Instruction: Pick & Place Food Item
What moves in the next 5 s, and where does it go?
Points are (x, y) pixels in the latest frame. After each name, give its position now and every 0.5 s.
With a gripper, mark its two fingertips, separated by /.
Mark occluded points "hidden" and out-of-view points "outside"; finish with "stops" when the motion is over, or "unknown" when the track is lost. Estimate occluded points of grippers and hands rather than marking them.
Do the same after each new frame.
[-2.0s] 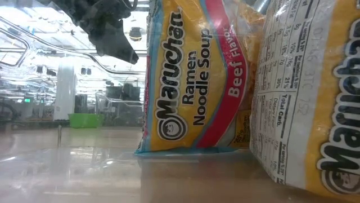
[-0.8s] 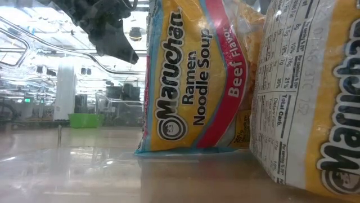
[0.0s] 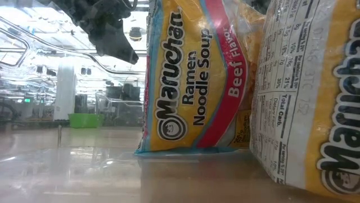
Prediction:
robot's left gripper: (136, 62)/(137, 60) (136, 63)/(137, 61) (135, 69)/(136, 67) (135, 69)/(136, 67) (136, 68)/(137, 66) (146, 55)/(146, 53) (153, 42)/(154, 39) (156, 36)/(157, 34) (167, 35)/(168, 32) (170, 36)/(171, 32) (171, 30)/(174, 21)
robot's right gripper: (339, 83)/(327, 85) (339, 83)/(327, 85) (339, 83)/(331, 84) (333, 84)/(333, 84) (312, 60)/(312, 60) (257, 27)/(257, 27) (231, 28)/(231, 28) (213, 42)/(213, 42) (201, 42)/(201, 42) stops

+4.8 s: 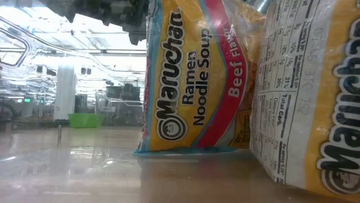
robot's left gripper: (171, 31)/(173, 23) (174, 31)/(177, 22) (189, 33)/(193, 24) (196, 35)/(201, 27) (198, 38)/(202, 31) (199, 36)/(201, 32) (199, 35)/(200, 33) (200, 34)/(200, 34) stops
robot's right gripper: (200, 41)/(200, 41) (199, 40)/(199, 40) (202, 42)/(202, 42) (204, 43)/(204, 43) (204, 43)/(204, 43) (204, 43)/(204, 43) (204, 43)/(204, 43) (204, 43)/(204, 43) (204, 43)/(204, 44) (219, 43)/(218, 45) (234, 25)/(234, 28)

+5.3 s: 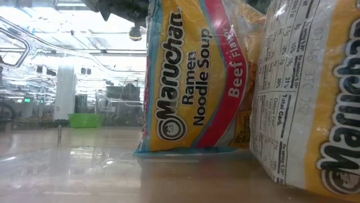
brown snack package: hidden hidden hidden hidden (145, 63) (140, 77) (141, 91) (143, 104) (143, 105) (145, 107) (147, 110)
robot's left gripper: (199, 37)/(199, 37) (199, 37)/(199, 37) (196, 35)/(196, 35) (171, 27)/(171, 27) (150, 47)/(150, 47) (140, 59)/(140, 59) (145, 74)/(145, 74) (147, 88)/(147, 88) (147, 89)/(147, 89) (147, 90)/(147, 90) (146, 92)/(147, 92)
robot's right gripper: (238, 31)/(237, 33) (237, 28)/(236, 31) (249, 21)/(247, 24) (249, 24)/(247, 27) (242, 27)/(241, 29) stops

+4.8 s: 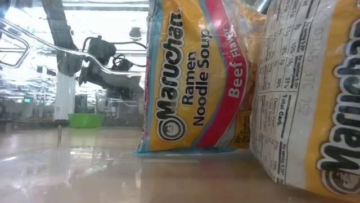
robot's left gripper: (146, 92)/(147, 92) (146, 91)/(147, 91) (146, 82)/(148, 81) (150, 51)/(152, 50) (156, 30)/(156, 29) (120, 12)/(120, 12) outside outside outside (42, 68)/(42, 68) (45, 62)/(45, 62)
robot's right gripper: (242, 28)/(240, 30) (242, 28)/(240, 30) (242, 28)/(240, 30) (242, 29)/(241, 31) (242, 29)/(241, 31) (242, 29)/(241, 31) (243, 30)/(242, 33) (243, 30)/(242, 33) (242, 28)/(240, 30) (240, 31)/(238, 32) (238, 35)/(237, 35)

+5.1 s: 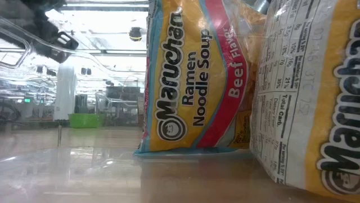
robot's left gripper: (49, 55)/(49, 54) outside outside outside outside outside outside outside outside outside outside

